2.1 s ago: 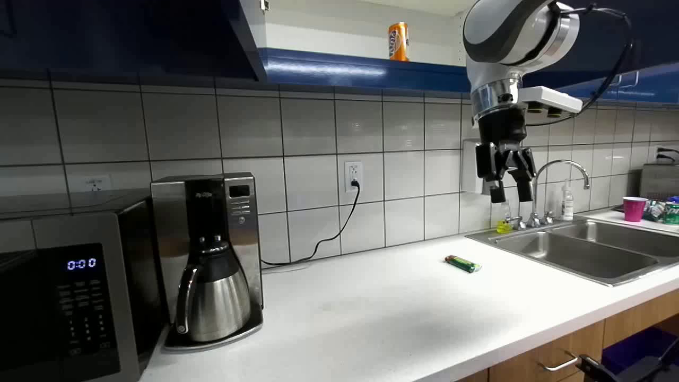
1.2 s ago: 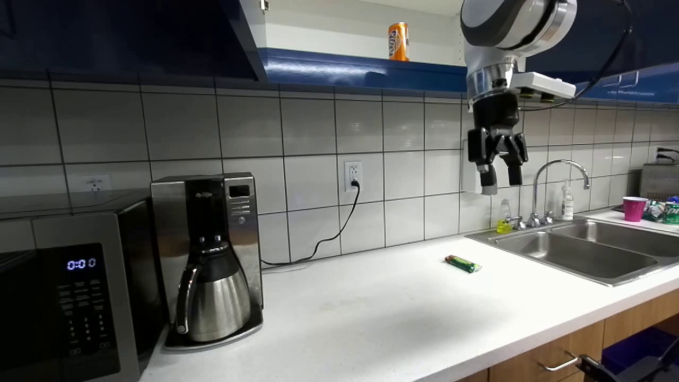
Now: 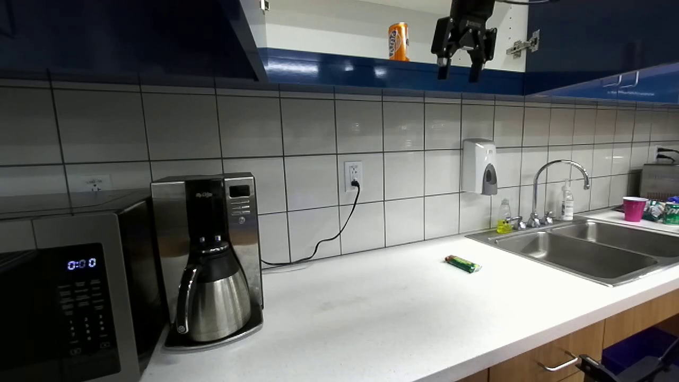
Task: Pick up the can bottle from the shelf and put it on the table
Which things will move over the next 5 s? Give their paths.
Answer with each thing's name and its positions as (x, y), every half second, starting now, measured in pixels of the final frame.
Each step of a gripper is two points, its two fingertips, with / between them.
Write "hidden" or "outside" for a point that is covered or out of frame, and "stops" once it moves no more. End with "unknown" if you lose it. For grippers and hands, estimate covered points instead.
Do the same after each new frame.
gripper: (471, 83)/(444, 81) (465, 58)/(436, 55) (452, 49)/(422, 45) (442, 44)/(412, 41) (433, 44)/(403, 42) (428, 42)/(398, 41) (421, 44)/(391, 43) (417, 45)/(388, 45) (414, 46)/(385, 46) (412, 46)/(383, 46) (406, 49)/(387, 49)

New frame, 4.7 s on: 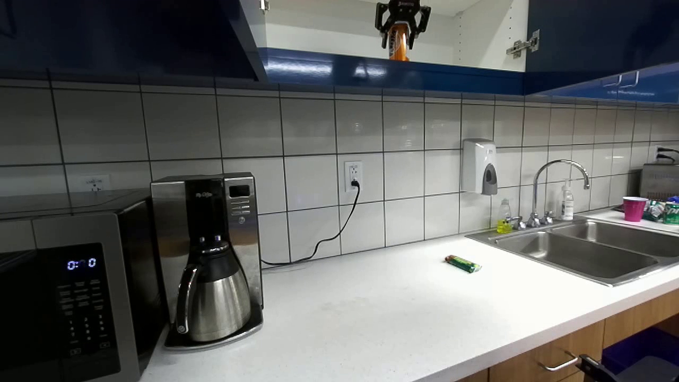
orange soda can: (398, 44) (397, 44) (394, 41) (397, 22) (410, 32) (423, 43) (437, 54) (438, 90) (436, 142) (432, 192) (437, 238)
gripper: (409, 47)/(385, 47) (405, 49)/(386, 49) (402, 47)/(384, 47) (405, 27)/(386, 26) (417, 18)/(397, 16) (431, 38)/(410, 37) (446, 60)/(424, 60) (446, 95)/(425, 95) (445, 145)/(424, 146) (440, 194)/(421, 196) (448, 242)/(430, 245)

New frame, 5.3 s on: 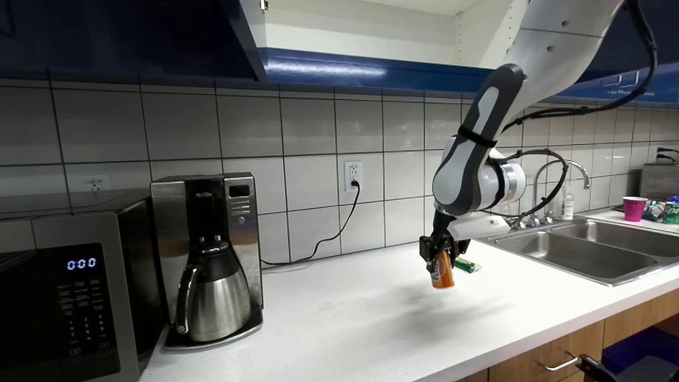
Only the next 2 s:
orange soda can: (440, 268) (435, 281) (430, 281) (431, 280) (437, 277)
gripper: (448, 266)/(431, 270) (443, 281)/(426, 286) (437, 278)/(421, 283) (452, 275)/(427, 283) (478, 259)/(451, 266)

